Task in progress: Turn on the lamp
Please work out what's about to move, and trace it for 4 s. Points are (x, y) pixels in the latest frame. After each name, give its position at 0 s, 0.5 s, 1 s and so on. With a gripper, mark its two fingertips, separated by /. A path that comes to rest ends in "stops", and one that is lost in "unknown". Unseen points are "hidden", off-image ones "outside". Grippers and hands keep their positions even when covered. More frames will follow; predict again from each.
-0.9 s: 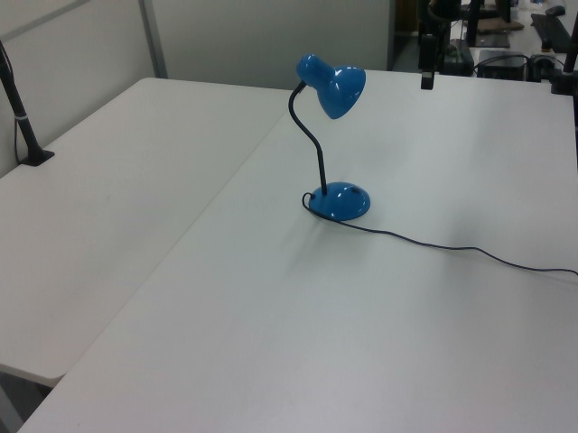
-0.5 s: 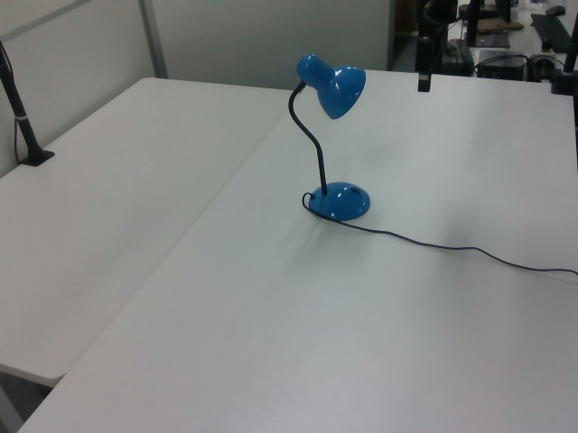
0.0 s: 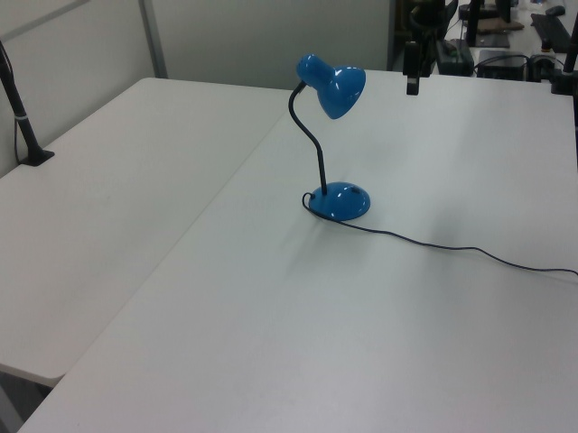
gripper: (424, 78)/(413, 94) (417, 92)/(415, 99) (392, 138)/(392, 138) (365, 165)/(365, 165) (359, 169)/(360, 169) (357, 181)/(357, 181) (348, 188)/(348, 188) (345, 188)/(345, 188) (376, 141)/(376, 142)

